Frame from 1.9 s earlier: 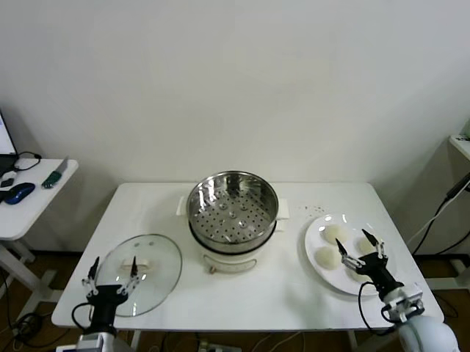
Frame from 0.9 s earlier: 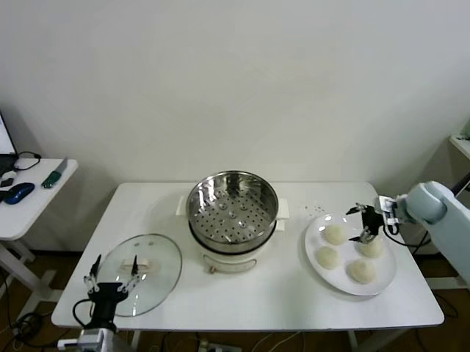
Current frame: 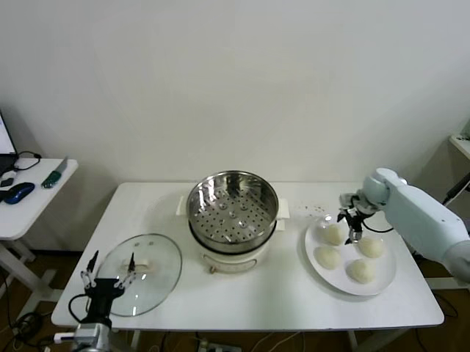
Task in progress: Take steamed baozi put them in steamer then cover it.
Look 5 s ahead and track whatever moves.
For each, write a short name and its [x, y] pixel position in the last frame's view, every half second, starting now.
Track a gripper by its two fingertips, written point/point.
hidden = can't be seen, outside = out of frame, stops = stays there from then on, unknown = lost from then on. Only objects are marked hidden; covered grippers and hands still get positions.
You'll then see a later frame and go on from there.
white baozi: [335, 235] [334, 234] [331, 223] [315, 190] [274, 171] [244, 182] [238, 192] stops
robot's left gripper: [97, 250]/[132, 252] [97, 255]/[132, 257] [97, 257]/[131, 258] [95, 260]/[130, 262] [95, 263]/[130, 265] [95, 265]/[130, 268] [96, 267]/[131, 270] [92, 269]/[127, 271] [92, 270]/[127, 271] [95, 270]/[130, 272] [91, 271]/[127, 273]
robot's right gripper: [337, 224]/[344, 246] [334, 225]/[340, 245] [331, 216]/[339, 233] [304, 171]/[319, 186] [253, 165]/[273, 171] [231, 186]/[252, 187] [229, 197]/[249, 196] [229, 192]/[255, 192] [253, 167]/[277, 179] [314, 193]/[326, 217] [334, 235]/[343, 261]

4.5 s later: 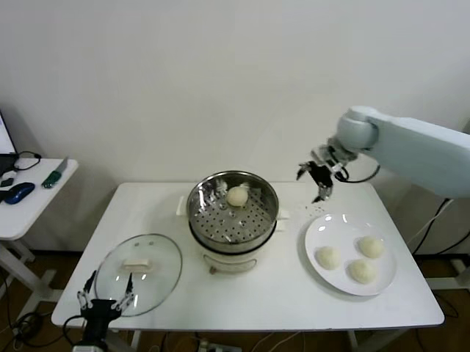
white baozi: [328, 257] [328, 257] [328, 257] [327, 257] [326, 238] [305, 204] [256, 170] [242, 185] [227, 199] [213, 213] [213, 213]
robot's left gripper: [95, 270]/[130, 272] [91, 271]/[127, 273] [91, 274]/[127, 275] [92, 274]/[127, 276] [93, 273]/[128, 275] [99, 273]/[134, 276] [104, 271]/[139, 274] [103, 268]/[138, 271] [101, 269]/[136, 272] [100, 271]/[135, 273] [98, 272]/[133, 275]
robot's right gripper: [314, 193]/[326, 217] [334, 235]/[343, 261] [330, 244]/[337, 269] [329, 248]/[335, 269] [329, 234]/[335, 253] [307, 177]/[311, 196] [249, 165]/[252, 184] [219, 192]/[222, 211] [216, 202]/[220, 221] [219, 197]/[223, 220] [254, 176]/[263, 200]

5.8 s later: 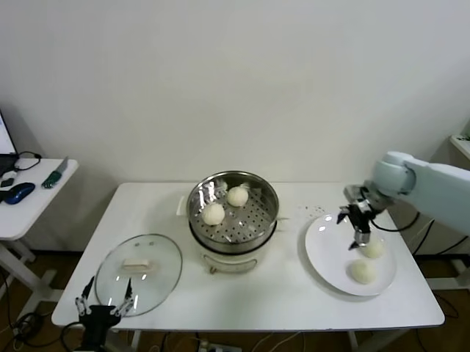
white baozi: [362, 271] [362, 271] [362, 271] [358, 256] [334, 217] [284, 186] [244, 212] [236, 232] stops
robot's left gripper: [93, 275]/[129, 277] [93, 278]/[129, 279] [93, 280]/[129, 282] [93, 282]/[129, 284] [96, 284]/[132, 286] [95, 288]/[131, 290] stops
robot's right gripper: [345, 231]/[356, 257] [361, 256]/[373, 282] [360, 261]/[371, 285] [358, 254]/[368, 273] [328, 193]/[346, 208] [265, 182]/[288, 189] [231, 218]/[255, 218] [225, 235]/[251, 233] [226, 219]/[255, 220] [273, 184]/[295, 202] [344, 209]/[357, 233]

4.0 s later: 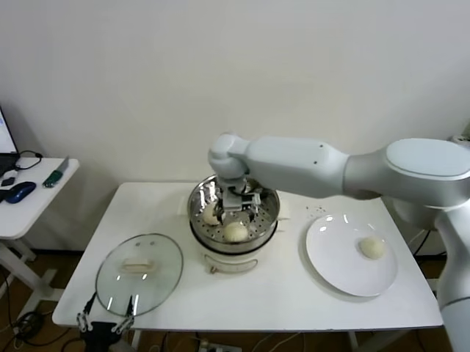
white baozi: [371, 247] [371, 247] [371, 247] [371, 247] [371, 247] [362, 234] [347, 211] [331, 189] [306, 192] [277, 202] [255, 210]
robot's left gripper: [95, 291]/[130, 294] [96, 290]/[131, 293] [96, 288]/[131, 292] [98, 289]/[133, 292] [97, 290]/[132, 294] [98, 291]/[133, 294] [99, 290]/[134, 293] [106, 282]/[140, 286] [106, 276]/[141, 282] stops
robot's right gripper: [226, 219]/[255, 220] [273, 184]/[295, 202] [344, 209]/[357, 233] [374, 232]/[385, 256] [372, 234]/[382, 258] [369, 238]/[379, 260] [368, 234]/[376, 252] [336, 185]/[341, 203] [285, 166]/[287, 185] [262, 190]/[265, 208] [258, 202]/[261, 221]

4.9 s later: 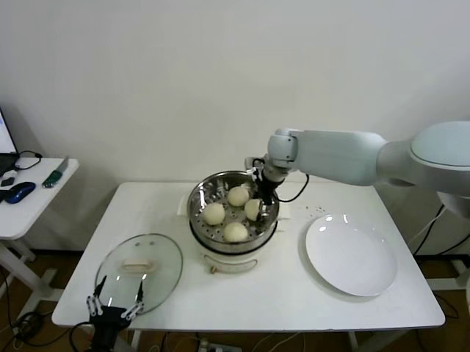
glass lid with white handle: [139, 275] [139, 275] [139, 275] [139, 275] [139, 275] [139, 275] [139, 275] [139, 275] [139, 274] [139, 270] [135, 265]
robot's left gripper: [106, 275]/[141, 280] [106, 275]/[141, 280] [103, 270]/[139, 274] [100, 263]/[136, 267] [96, 254]/[132, 259] [96, 243]/[123, 257] [119, 244]/[131, 262] [136, 248]/[142, 266] [136, 242]/[140, 259] [136, 238]/[139, 250] [136, 241]/[137, 244]
robot's right gripper: [258, 202]/[261, 220] [259, 197]/[262, 220] [266, 175]/[269, 199] [285, 166]/[278, 190] [308, 168]/[291, 186] [332, 198]/[310, 210] [352, 229]/[328, 237] [352, 238]/[327, 246] [352, 242]/[327, 249] [350, 245]/[325, 253] [348, 246]/[324, 254]

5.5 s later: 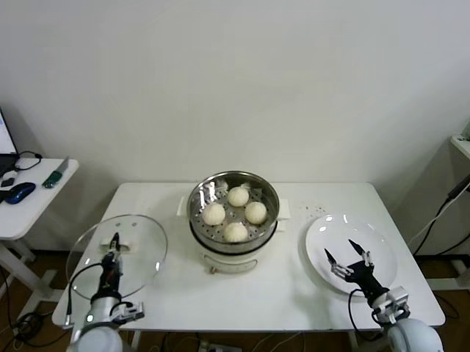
glass lid with white handle: [117, 257] [113, 228] [153, 220] [192, 211] [232, 202] [233, 207] stops
robot's left gripper: [119, 233]/[120, 235] [110, 203]/[111, 205] [155, 176]/[156, 178] [202, 169]/[202, 171] [230, 176]/[231, 178] [232, 179]/[232, 181] [233, 180]/[234, 182] [233, 182]/[233, 184] [227, 179]/[229, 193] [196, 179]/[208, 200] [125, 203]/[153, 216]

